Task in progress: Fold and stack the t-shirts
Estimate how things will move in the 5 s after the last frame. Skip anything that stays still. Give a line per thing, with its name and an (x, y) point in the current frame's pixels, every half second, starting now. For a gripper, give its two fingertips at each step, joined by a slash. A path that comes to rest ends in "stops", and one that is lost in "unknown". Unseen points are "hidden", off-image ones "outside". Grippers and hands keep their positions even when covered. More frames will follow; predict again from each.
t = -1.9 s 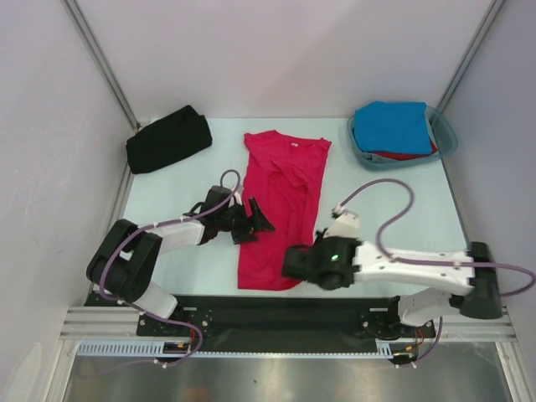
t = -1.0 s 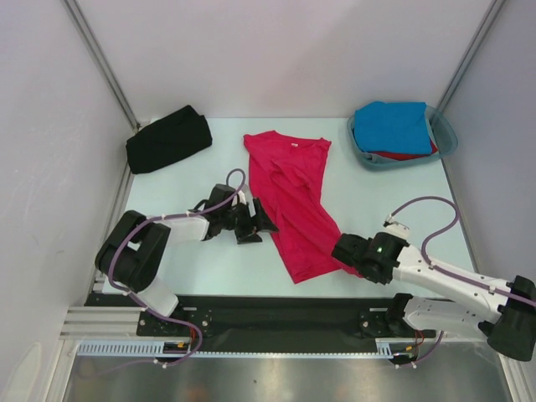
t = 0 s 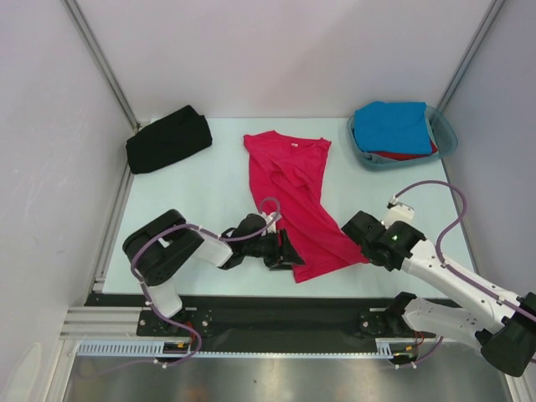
pink-red t-shirt: (298, 206) (298, 208) (296, 215) (292, 223) stops
robot's left gripper: (296, 267)/(304, 263) (299, 268)/(299, 268) (272, 276)/(272, 276) (260, 289)/(260, 289) (267, 290)/(267, 290) (269, 290)/(269, 290) (257, 277)/(264, 278) (261, 255)/(269, 255) (264, 259)/(271, 259) (272, 257)/(272, 257) (298, 263)/(302, 263)
robot's right gripper: (376, 250)/(376, 250) (377, 249)/(377, 249) (361, 267)/(361, 267) (346, 270)/(346, 270) (322, 289)/(322, 289) (320, 308)/(320, 308) (305, 260)/(333, 263) (325, 209)/(341, 214) (319, 213)/(335, 218) (322, 213)/(338, 217) (324, 215)/(340, 219)

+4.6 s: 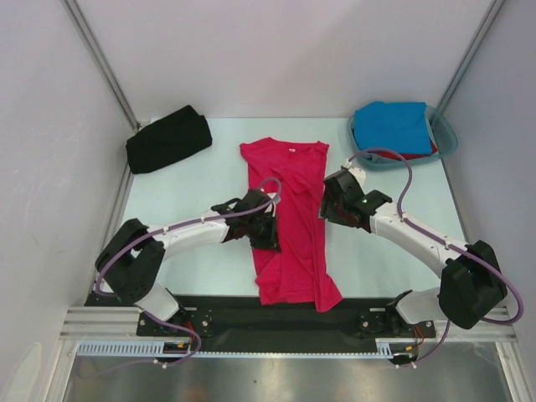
pink-red t-shirt: (290, 224) (290, 223) (291, 223) (291, 224) (292, 224) (292, 224) (292, 224) (293, 223) (288, 208) stops
robot's left gripper: (281, 251)/(281, 251) (295, 274)/(300, 275) (287, 281)/(292, 282) (310, 297)/(315, 299) (260, 222)/(283, 223) (243, 180)/(263, 174) (249, 158)/(264, 150) (265, 152)/(265, 152) (251, 134)/(251, 134) (241, 143)/(256, 133) (252, 177)/(272, 170)
robot's right gripper: (322, 213)/(338, 218) (324, 215)/(341, 220) (326, 218)/(343, 222) (325, 218)/(342, 223) (326, 205)/(347, 211) (316, 166)/(332, 173) (311, 152)/(324, 159) (311, 153)/(311, 153) (315, 144)/(315, 144) (313, 134)/(326, 138) (307, 139)/(324, 140)

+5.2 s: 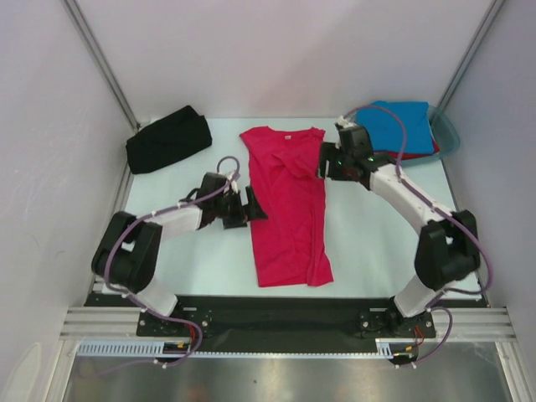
robot's left gripper: (247, 223)/(267, 217) (248, 246)/(266, 241) (260, 262)/(278, 259) (261, 271)/(261, 271) (255, 276)/(255, 276) (249, 279)/(249, 279) (250, 279)/(250, 279) (248, 280)/(248, 280) (248, 280)/(248, 280) (240, 276)/(241, 275) (243, 280)/(244, 280)
robot's right gripper: (317, 173)/(336, 175) (331, 235)/(349, 241) (333, 234)/(351, 240) (334, 235)/(352, 242) (332, 240)/(349, 245) (314, 243)/(317, 244) (290, 231)/(290, 231) (290, 229)/(290, 229) (299, 225)/(299, 225) (303, 228)/(303, 228) (312, 237)/(312, 237)

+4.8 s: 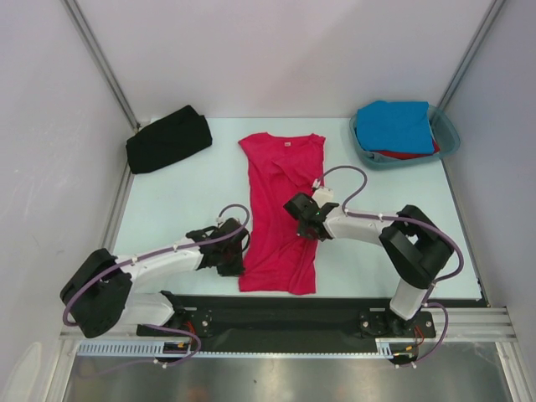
pink-red t-shirt: (283, 212) (286, 218) (288, 224) (290, 224) (291, 224) (291, 224) (293, 225) stops
robot's left gripper: (241, 275)/(241, 275) (241, 284)/(243, 285) (239, 266)/(262, 270) (255, 240)/(280, 245) (249, 225)/(274, 228) (249, 225)/(274, 227) (249, 226)/(274, 229) (247, 215)/(272, 218) (250, 178)/(274, 176) (239, 165)/(261, 158) (253, 156)/(273, 150)
robot's right gripper: (310, 233)/(310, 233) (323, 245)/(323, 245) (327, 256)/(341, 258) (319, 272)/(332, 274) (314, 292)/(326, 294) (316, 301)/(317, 301) (335, 299)/(335, 299) (326, 271)/(356, 278) (328, 199)/(353, 205) (326, 189)/(351, 194) (325, 190)/(350, 195)

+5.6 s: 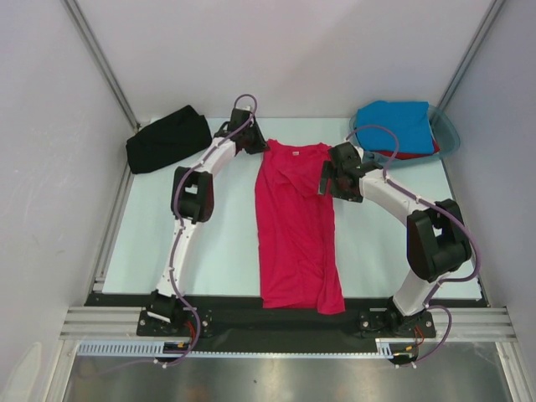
pink-red t-shirt: (296, 226) (295, 222) (293, 218) (291, 214) stops
robot's left gripper: (267, 149)/(268, 149) (260, 137)/(261, 137) (247, 148)/(265, 138) (252, 222)/(274, 218) (240, 258)/(263, 256) (242, 269)/(265, 268) (253, 285)/(263, 285) (253, 288)/(253, 288) (240, 278)/(263, 280) (283, 252)/(300, 256) (315, 242)/(324, 244)
robot's right gripper: (324, 193)/(348, 198) (323, 196)/(347, 201) (326, 199)/(351, 205) (335, 238)/(359, 246) (335, 254)/(356, 263) (327, 266)/(349, 275) (325, 272)/(347, 280) (325, 272)/(347, 280) (329, 264)/(352, 271) (335, 239)/(359, 247) (346, 231)/(369, 240)

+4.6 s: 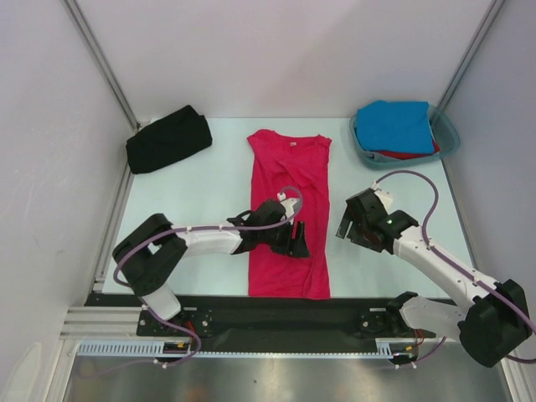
robot's left gripper: (295, 251)/(309, 255) (318, 241)/(326, 244) (312, 239)/(319, 241) (310, 241)/(318, 243) (314, 241)/(319, 242) (316, 243)/(316, 243) (317, 242)/(317, 242) (315, 237)/(315, 237) (304, 240)/(304, 240) stops
robot's right gripper: (342, 233)/(365, 242) (346, 231)/(369, 241) (346, 232)/(369, 241) (347, 232)/(369, 241) (346, 232)/(369, 241) (346, 233)/(369, 242) (345, 233)/(368, 243) (345, 234)/(367, 244) (332, 243)/(348, 248) (313, 250)/(324, 253) (313, 255)/(319, 256)

